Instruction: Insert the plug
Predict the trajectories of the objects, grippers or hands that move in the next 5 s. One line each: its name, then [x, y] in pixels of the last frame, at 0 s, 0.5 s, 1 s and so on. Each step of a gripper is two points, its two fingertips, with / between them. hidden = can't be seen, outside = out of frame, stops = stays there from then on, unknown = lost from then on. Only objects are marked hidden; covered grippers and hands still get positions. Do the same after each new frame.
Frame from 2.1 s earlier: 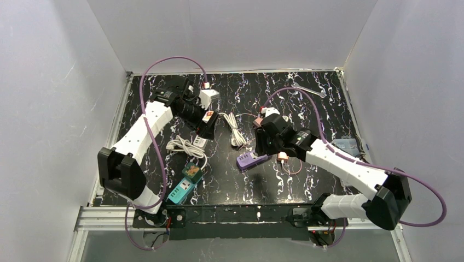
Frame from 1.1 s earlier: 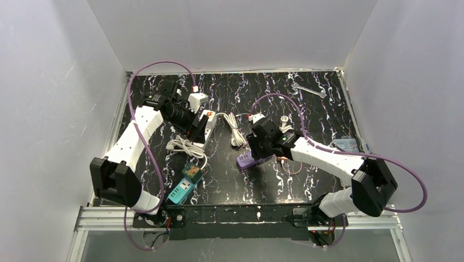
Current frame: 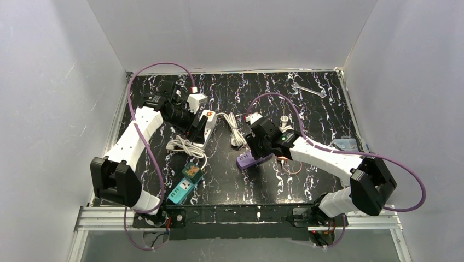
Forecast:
left gripper: [192, 140]/[202, 142] [191, 140]/[202, 142] [191, 140]/[201, 142] [190, 139]/[200, 141] [187, 139]/[198, 140] [183, 138]/[194, 139] [181, 137]/[191, 139] [179, 138]/[190, 139] [179, 138]/[190, 138] [178, 141]/[192, 140] [186, 146]/[198, 137]
right gripper: [254, 156]/[262, 153] [254, 157]/[262, 153] [254, 158]/[262, 155] [254, 159]/[262, 155] [252, 159]/[263, 155] [258, 160]/[270, 157] [269, 163]/[279, 161] [274, 166]/[283, 164] [277, 170]/[287, 166] [271, 152]/[281, 150] [253, 135]/[258, 131]

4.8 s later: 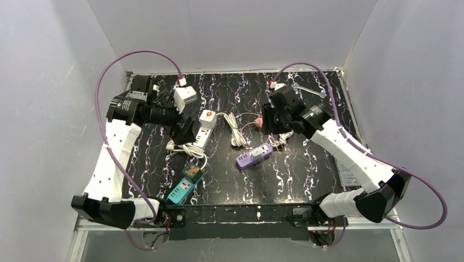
pink charger plug with thin cable: hidden [231, 132] [226, 133] [225, 136] hidden hidden hidden hidden hidden [277, 143] [272, 148]
left gripper: [177, 143]/[194, 141] [196, 149]/[202, 132] [211, 151]/[216, 121] [221, 146]/[225, 124] [226, 144]/[228, 130] [227, 141]/[228, 131] [230, 140]/[230, 129] [229, 146]/[225, 117] [222, 158]/[216, 119] [220, 164]/[215, 125] [221, 166]/[215, 126]
right gripper: [265, 133]/[274, 133] [241, 138]/[241, 130] [231, 139]/[230, 130] [228, 140]/[227, 132] [225, 141]/[225, 134] [224, 140]/[223, 133] [224, 136]/[224, 130] [227, 134]/[227, 127] [256, 128]/[263, 127] [273, 141]/[280, 139] [268, 150]/[276, 146]

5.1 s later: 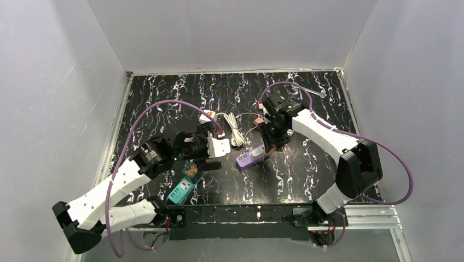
pink charger plug with thin cable: [271, 148] [270, 149] [270, 148] [270, 148] [269, 149] [268, 149] [266, 150] [263, 150] stops
left gripper: [221, 166]/[215, 126] [221, 166]/[215, 126] [221, 166]/[215, 126] [221, 166]/[215, 126] [220, 165]/[215, 125] [219, 162]/[213, 122] [218, 161]/[212, 121] [219, 158]/[211, 119] [213, 153]/[211, 122] [200, 147]/[212, 129] [195, 140]/[211, 123]
right gripper: [268, 151]/[275, 147] [267, 151]/[274, 147] [267, 151]/[274, 147] [266, 151]/[273, 146] [265, 151]/[273, 147] [265, 151]/[273, 147] [262, 152]/[270, 148] [257, 153]/[269, 147] [252, 146]/[267, 140] [247, 132]/[265, 129] [251, 113]/[269, 114]

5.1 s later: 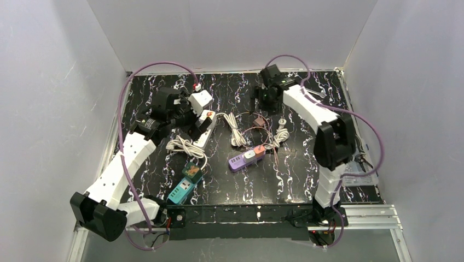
small pink cube plug: [259, 123] [259, 123] [259, 123] hidden hidden [219, 83] [202, 79] [192, 87] [193, 88] [197, 99] [203, 112]
left gripper: [194, 139]/[211, 122] [192, 136]/[207, 117] [188, 135]/[204, 115] [187, 135]/[202, 116] [187, 138]/[202, 119] [192, 139]/[207, 128] [189, 132]/[203, 115] [187, 125]/[200, 105] [183, 116]/[196, 96] [193, 111]/[201, 102] [202, 116]/[203, 109]
right gripper: [252, 110]/[270, 112] [253, 118]/[267, 119] [251, 120]/[266, 122] [250, 121]/[262, 122] [246, 119]/[256, 120] [218, 89]/[223, 82] [199, 85]/[206, 79] [188, 94]/[195, 88] [188, 93]/[195, 87] [198, 97]/[196, 91] [206, 103]/[206, 97]

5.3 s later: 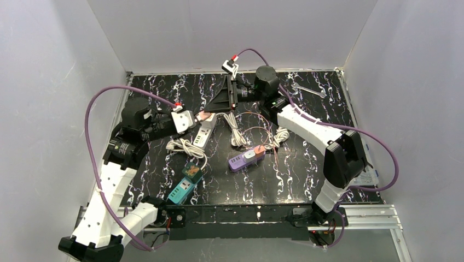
left gripper: [204, 119]/[203, 112] [204, 123]/[203, 115] [204, 126]/[203, 118] [204, 128]/[203, 121] [204, 127]/[203, 119] [204, 126]/[203, 118] [205, 122]/[204, 114] [206, 120]/[205, 112] [207, 120]/[205, 112] [207, 122]/[205, 114] [206, 133]/[202, 111]
right gripper: [205, 111]/[207, 106] [205, 116]/[207, 111] [204, 123]/[205, 117] [203, 128]/[203, 122] [201, 129]/[202, 121] [199, 131]/[202, 121] [201, 125]/[205, 116] [207, 123]/[212, 112] [213, 124]/[216, 111] [212, 124]/[215, 113] [211, 119]/[214, 111]

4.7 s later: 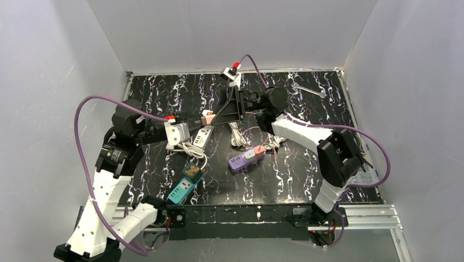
small pink cube plug: [207, 119] [211, 111] [229, 126] [227, 117] [227, 116] [227, 119] [225, 121] stops
left gripper: [207, 124]/[205, 116] [206, 138]/[201, 109] [199, 124]/[210, 119] [197, 116]/[205, 114] stops
right gripper: [211, 124]/[214, 114] [212, 117]/[214, 109] [229, 131]/[232, 123] [227, 122]/[229, 115] [227, 121]/[228, 114] [227, 123]/[227, 116] [225, 124]/[225, 117] stops

